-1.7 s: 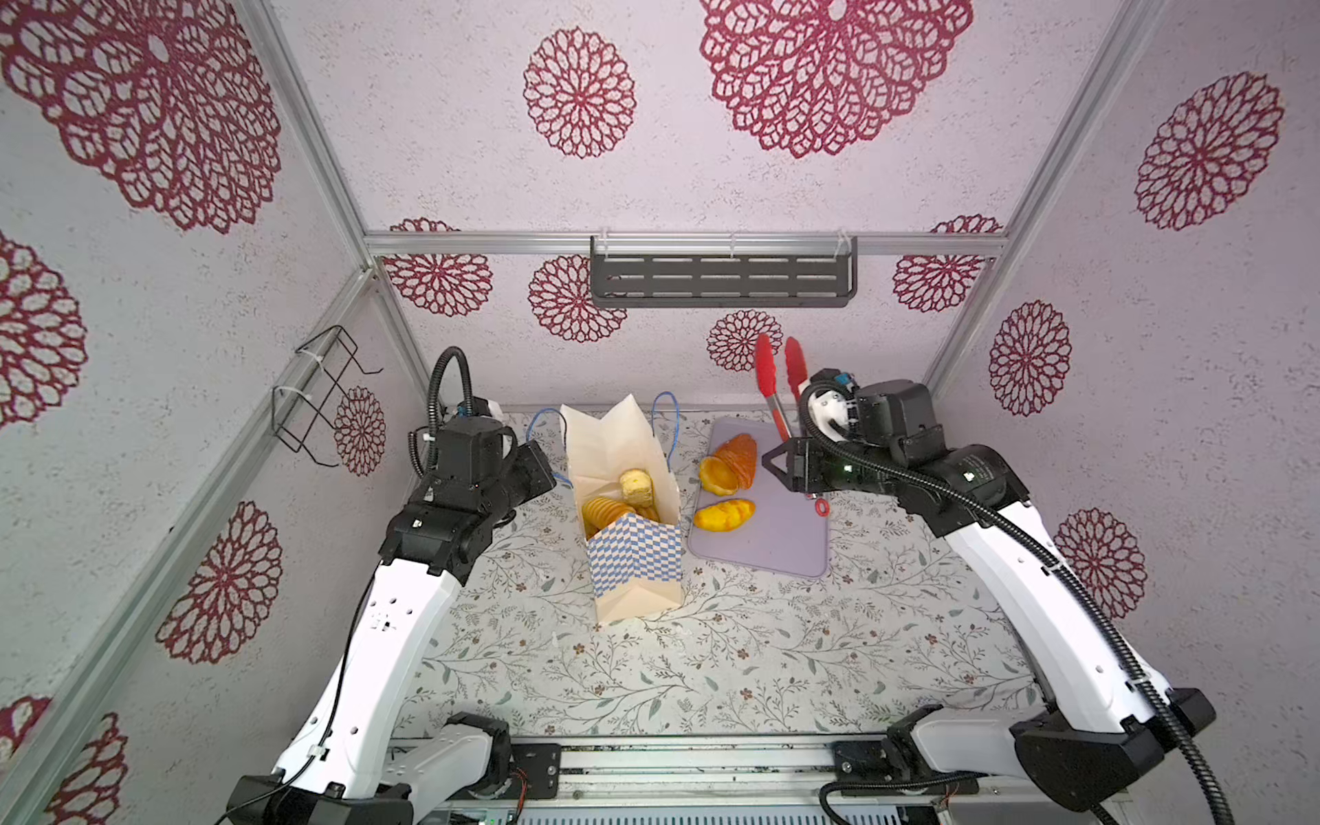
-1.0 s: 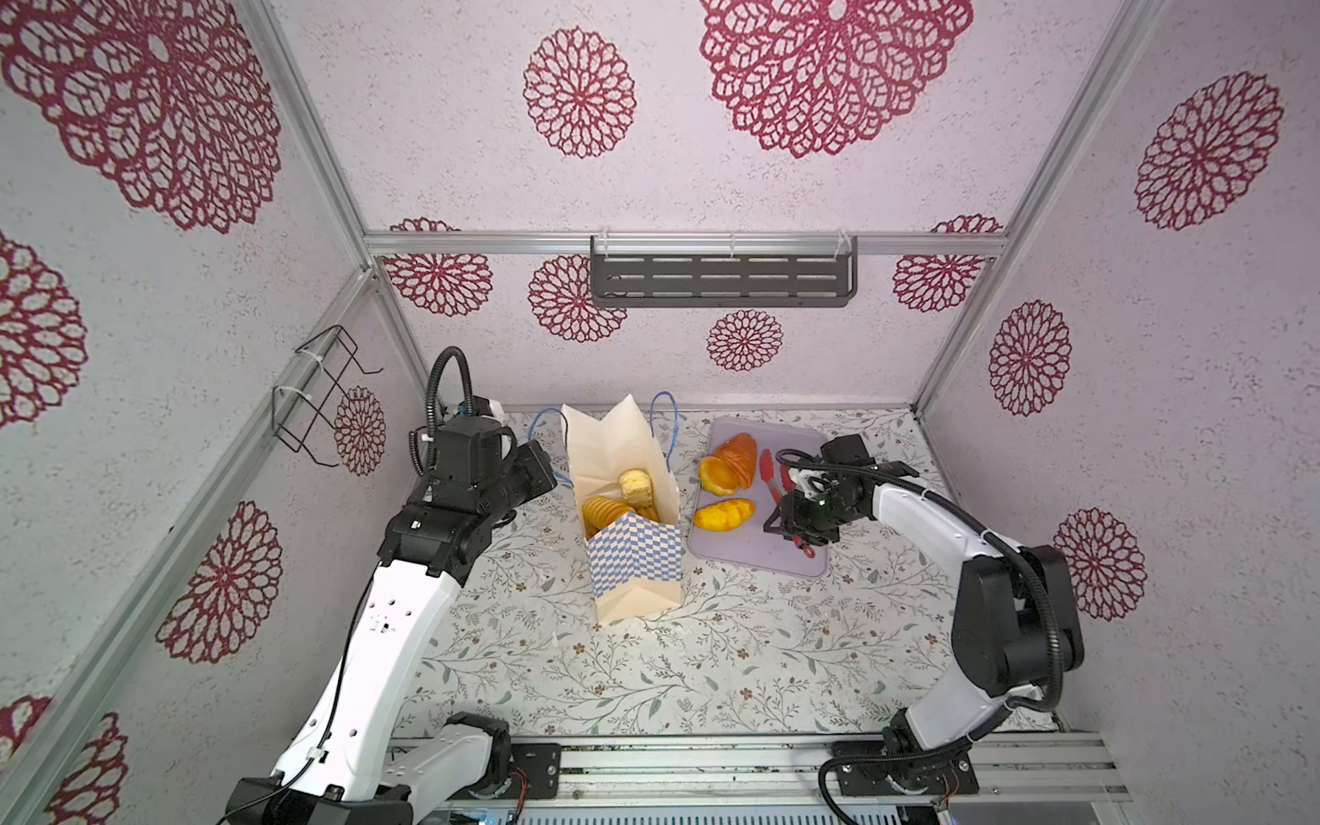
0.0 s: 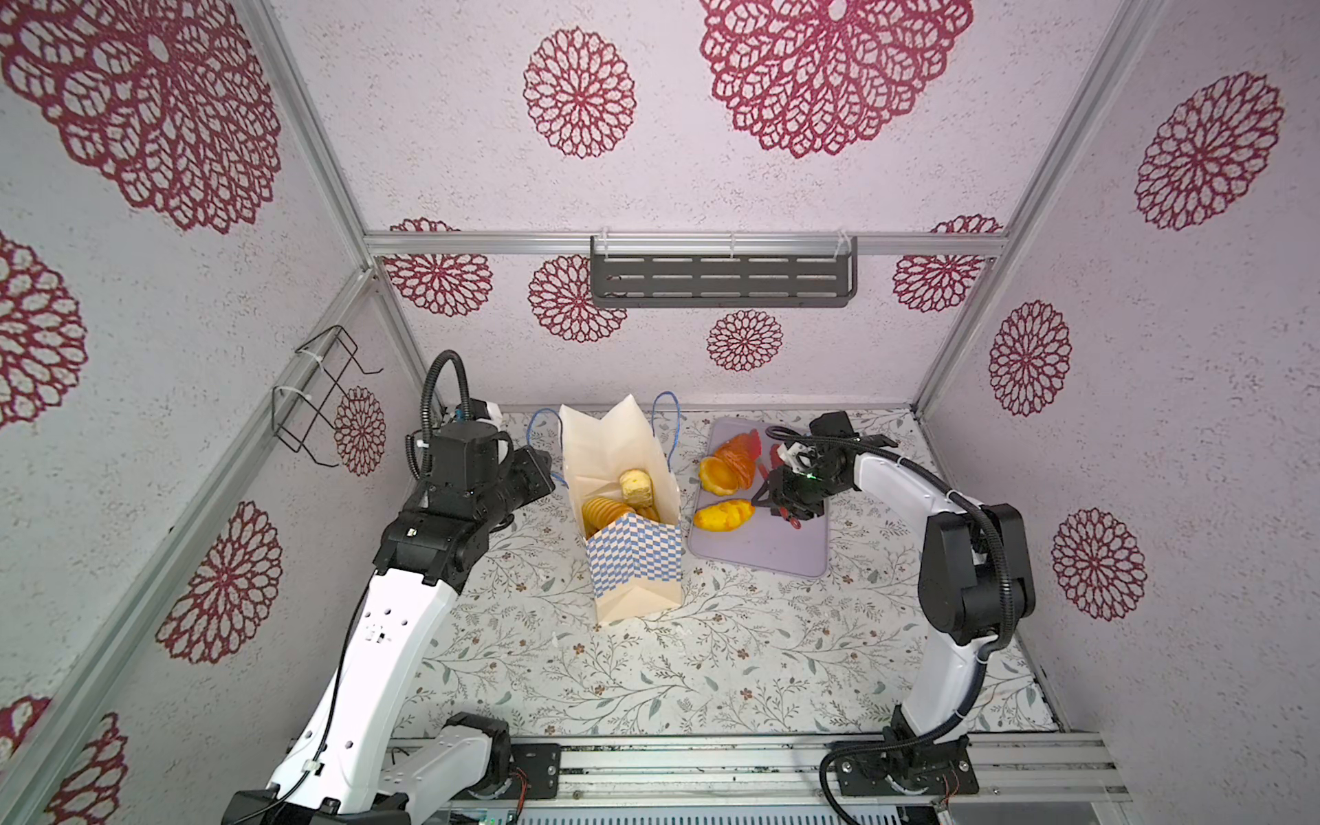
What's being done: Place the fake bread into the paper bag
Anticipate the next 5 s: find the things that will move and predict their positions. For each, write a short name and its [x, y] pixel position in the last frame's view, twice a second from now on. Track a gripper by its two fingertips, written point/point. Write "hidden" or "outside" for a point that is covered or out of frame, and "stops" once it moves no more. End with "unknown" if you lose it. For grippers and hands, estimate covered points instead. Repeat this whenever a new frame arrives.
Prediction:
red tongs: [786, 485] [790, 482] [789, 481] [779, 481] [770, 479] [770, 481] [789, 467] [796, 414] [696, 395] [679, 445] [681, 481]
orange triangular pastry: [738, 458] [738, 458] [738, 458] [735, 458] [733, 458] [735, 457] [756, 433] [759, 362] [630, 326] [615, 389] [613, 443]
robot's right gripper: [754, 502]/[772, 511] [759, 506]/[778, 514] [760, 509]/[782, 517] [754, 505]/[774, 513] [750, 508]/[767, 516] [762, 519]/[771, 523] [774, 500]/[783, 504] [776, 451]/[784, 455] [683, 442]/[691, 441] [667, 518]/[679, 514] [666, 533]/[688, 524]

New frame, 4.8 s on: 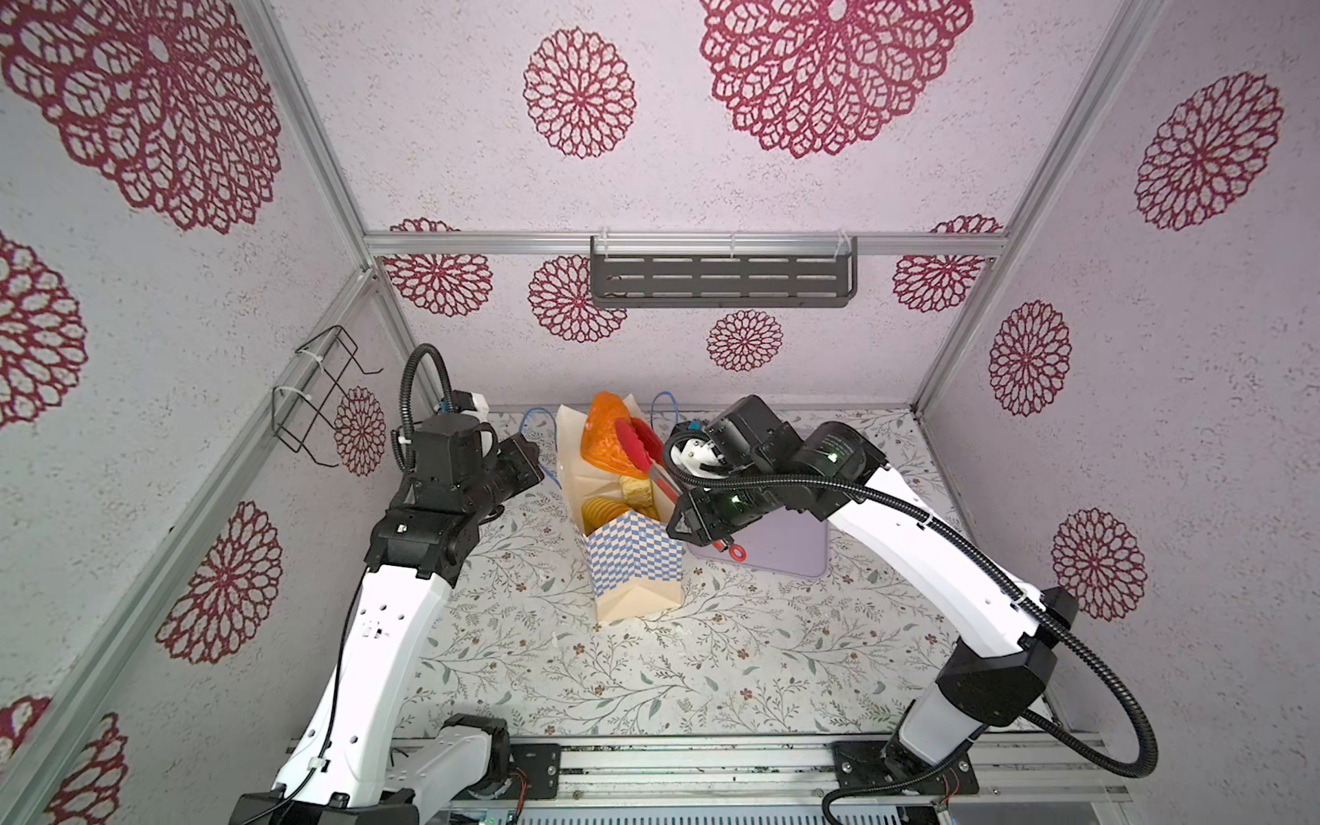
red tongs: [672, 481] [699, 481] [725, 481] [751, 481] [733, 485] [727, 487] [734, 484] [748, 479] [762, 456] [775, 404] [729, 426]
orange triangular pastry: [610, 435] [619, 458] [627, 481] [635, 503] stops
small yellow croissant: hidden hidden hidden [716, 476] [714, 474] [714, 472] [719, 468] [729, 462] [737, 432] [744, 367] [690, 390]
robot's right gripper: [669, 532]/[686, 525] [669, 499]/[690, 491] [793, 483]/[813, 485] [743, 515]/[763, 513] [734, 518]/[759, 512] [730, 522]/[757, 514] [739, 522]/[758, 517] [751, 519]/[763, 516] [766, 498]/[778, 496] [765, 445]/[777, 445] [696, 447]/[706, 444]

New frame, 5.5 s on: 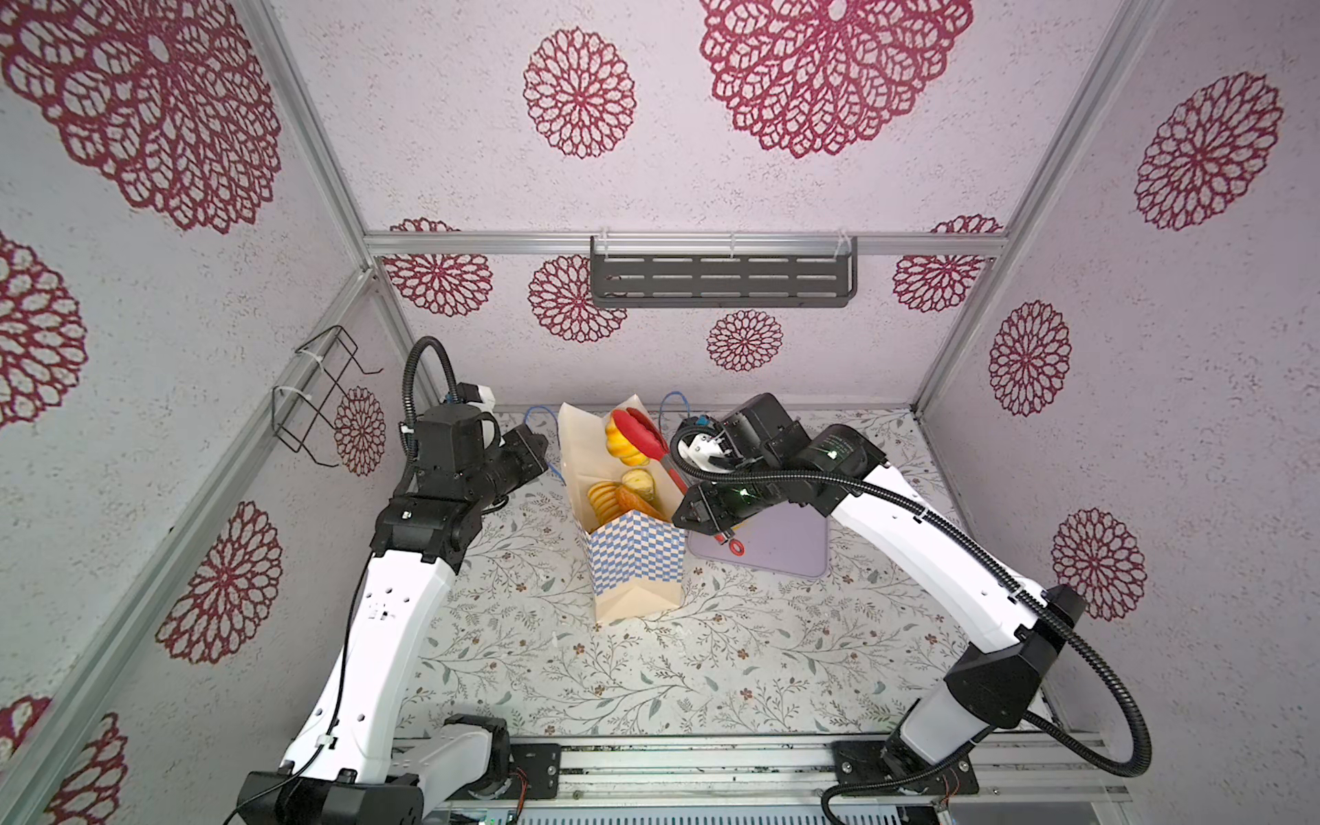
red tongs: [670, 472] [709, 448] [753, 421] [783, 508] [766, 548] [751, 538] [746, 535] stops
small yellow croissant: [625, 439] [625, 458] [625, 474] stops
robot's right gripper: [674, 522]/[684, 518] [669, 519]/[688, 509] [742, 460]/[762, 455] [756, 548]/[773, 554] [739, 577]/[755, 588] [728, 568]/[743, 580] [723, 544]/[738, 554] [732, 554]/[748, 564] [719, 565]/[735, 575] stops

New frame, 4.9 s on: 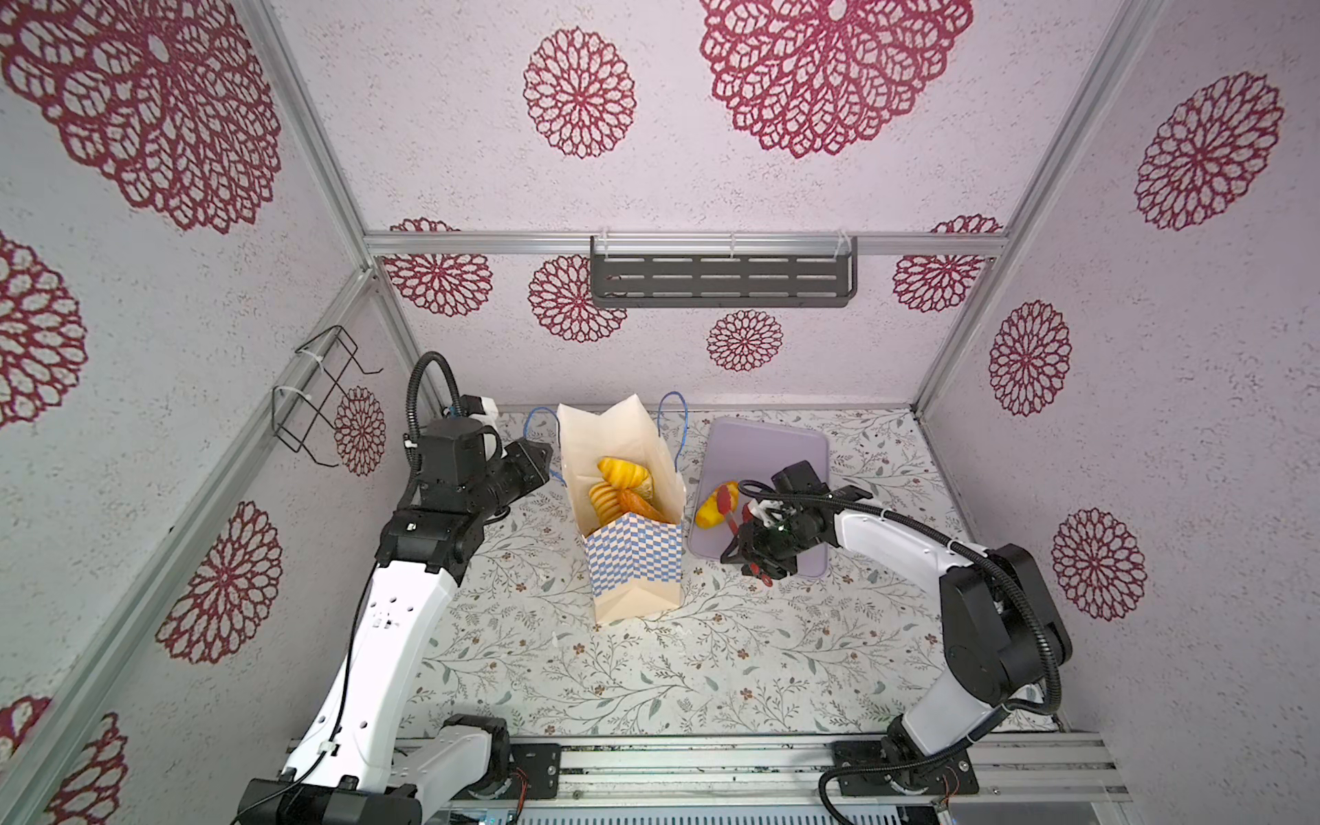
red tongs: [742, 530] [737, 528] [732, 526] [741, 514] [747, 426] [673, 436] [668, 481] [670, 462] [743, 489] [820, 522] [886, 551]
small yellow croissant: [625, 474] [625, 474] [625, 474] [625, 474] [625, 474] [625, 474] [606, 481] [600, 497] stops
long yellow bread roll: [716, 505] [716, 505] [716, 505] [714, 486] [714, 374] [617, 382] [610, 437] [596, 491] stops
robot's left gripper: [543, 453]/[551, 448] [541, 456]/[549, 451] [541, 456]/[549, 451] [538, 456]/[552, 447] [524, 442]/[556, 422] [479, 449]/[520, 421] [480, 456]/[517, 429] [482, 458]/[522, 429] [467, 460]/[516, 427] [469, 461]/[515, 429] [471, 484]/[514, 451]
robot's right gripper: [722, 560]/[742, 571] [719, 558]/[739, 568] [717, 557]/[736, 566] [733, 557]/[743, 562] [753, 470]/[764, 473] [671, 483]/[682, 476] [669, 527]/[686, 515] [666, 514]/[689, 498] [819, 441]/[845, 443] [872, 559]/[895, 570] [866, 569]/[891, 581]

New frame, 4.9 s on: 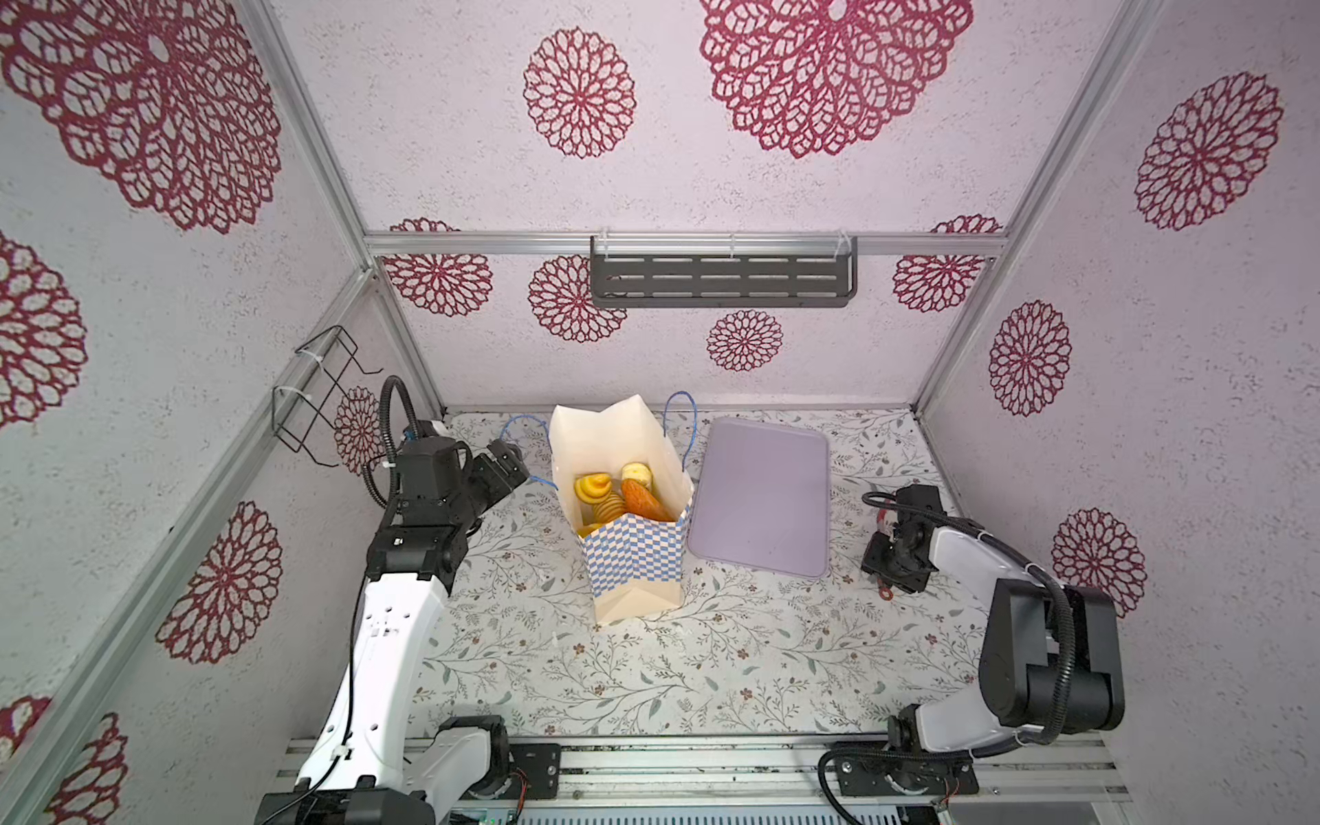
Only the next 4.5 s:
robot's left gripper: [472, 483]/[516, 449] [459, 482]/[504, 447] [454, 474]/[500, 440] [427, 450]/[480, 420] [422, 538]/[471, 509] [432, 526]/[482, 503] stops
robot's right gripper: [866, 567]/[891, 579] [861, 569]/[892, 585] [864, 565]/[896, 583] [906, 479]/[953, 506] [929, 503]/[984, 533] [888, 525]/[942, 547] [882, 527]/[936, 547] [859, 531]/[912, 542] [859, 519]/[912, 530] [858, 521]/[910, 531]

